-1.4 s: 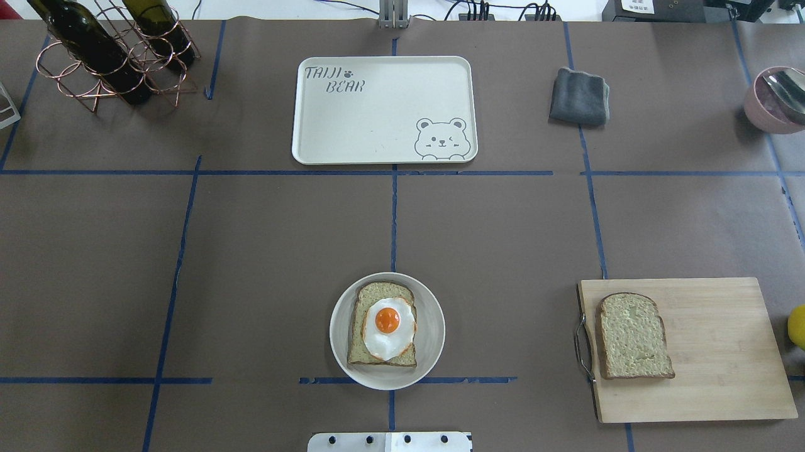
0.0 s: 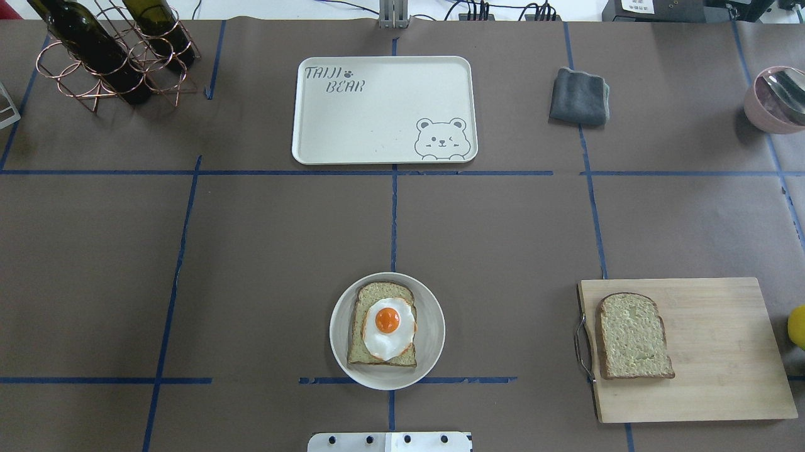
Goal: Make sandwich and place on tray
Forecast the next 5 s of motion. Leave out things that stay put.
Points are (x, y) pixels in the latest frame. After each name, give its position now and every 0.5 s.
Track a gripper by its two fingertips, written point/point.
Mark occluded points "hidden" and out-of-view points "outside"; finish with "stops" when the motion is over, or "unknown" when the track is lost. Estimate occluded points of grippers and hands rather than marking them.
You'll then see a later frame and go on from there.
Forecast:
plain bread slice: (634, 336) (634, 336) (634, 336) (634, 336) (634, 336) (634, 336) (634, 336) (634, 337) (633, 337) (597, 331) (515, 314)
robot's right gripper: outside (778, 214)/outside (695, 253)/(734, 255) (665, 294)/(700, 294) (644, 315)/(674, 315) (650, 324)/(673, 323) (651, 331)/(671, 330) (652, 335)/(665, 334) (652, 333)/(656, 333) (635, 327)/(639, 326) (565, 306)/(567, 306)

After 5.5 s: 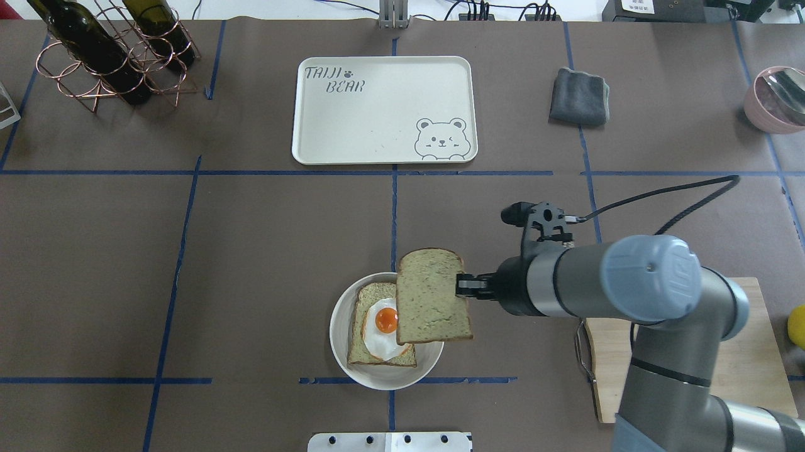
plain bread slice: (433, 296) (398, 306) (382, 316) stops
robot's left gripper: outside outside outside outside outside outside outside outside outside outside/(38, 148) (114, 168)/(157, 172)
robot's right gripper: (457, 290)/(460, 290) (405, 298)/(408, 298) (405, 309)/(408, 310) (404, 315)/(407, 315) (399, 300)/(429, 304) (433, 259)/(483, 260) (532, 198)/(580, 189) (691, 167)/(735, 148) outside outside outside

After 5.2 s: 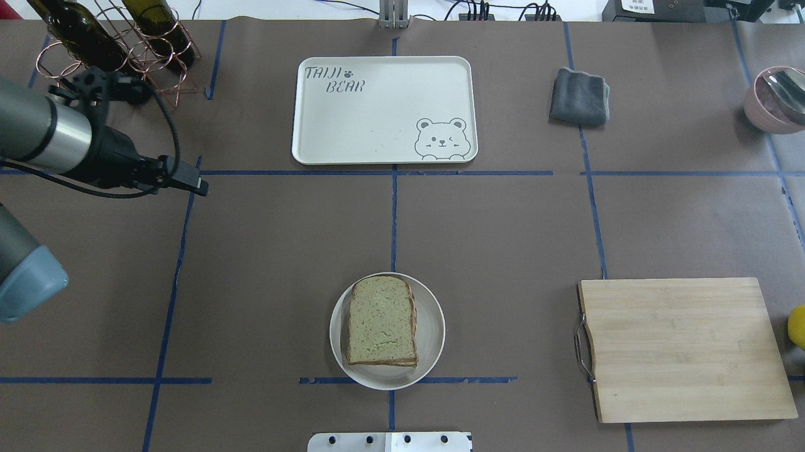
plain bread slice: (381, 320) (381, 320) (381, 320) (381, 320) (381, 320) (381, 320) (385, 323) (389, 309) (385, 244) (385, 168) (385, 118)
round white plate: (387, 330) (387, 330) (387, 330) (387, 330) (387, 330) (387, 330) (391, 333) (392, 318) (388, 255) (387, 182) (386, 132)
egg-topped bread slice: (382, 325) (382, 325) (382, 325) (382, 325) (382, 325) (382, 325) (386, 327) (389, 313) (384, 251) (383, 179) (382, 130)
robot's left gripper: (158, 188)/(203, 189) (221, 232)/(265, 230) (281, 274)/(312, 272) (311, 309)/(334, 309) (326, 319)/(344, 319) (328, 323)/(344, 324) (339, 332)/(344, 332) (344, 323)/(346, 323) (328, 254)/(331, 254) (329, 179)/(331, 179) (346, 125)/(348, 124)

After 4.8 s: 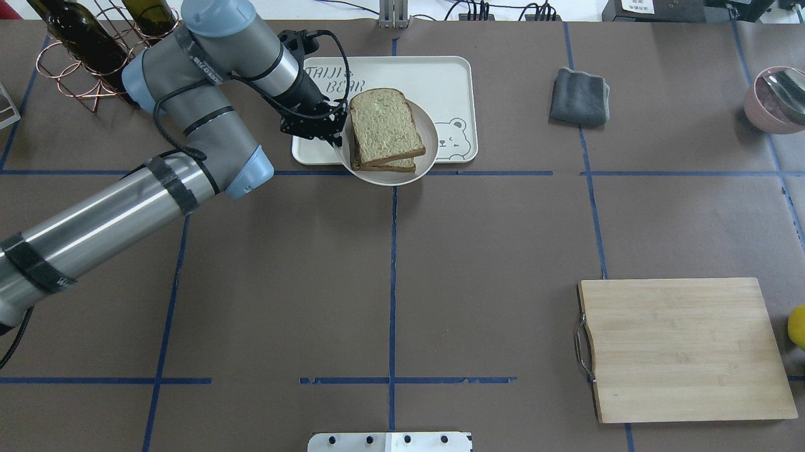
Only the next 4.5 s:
plain bread slice: (385, 126) (385, 108) (386, 96) stops
round white plate: (386, 141) (385, 122) (385, 108) stops
egg-topped bread slice: (382, 138) (382, 120) (384, 107) stops
robot's left gripper: (338, 143)/(340, 143) (346, 117)/(348, 116) (339, 112)/(344, 111) (328, 101)/(362, 94) (292, 87)/(334, 82) (192, 86)/(236, 90) outside/(45, 86) outside outside outside

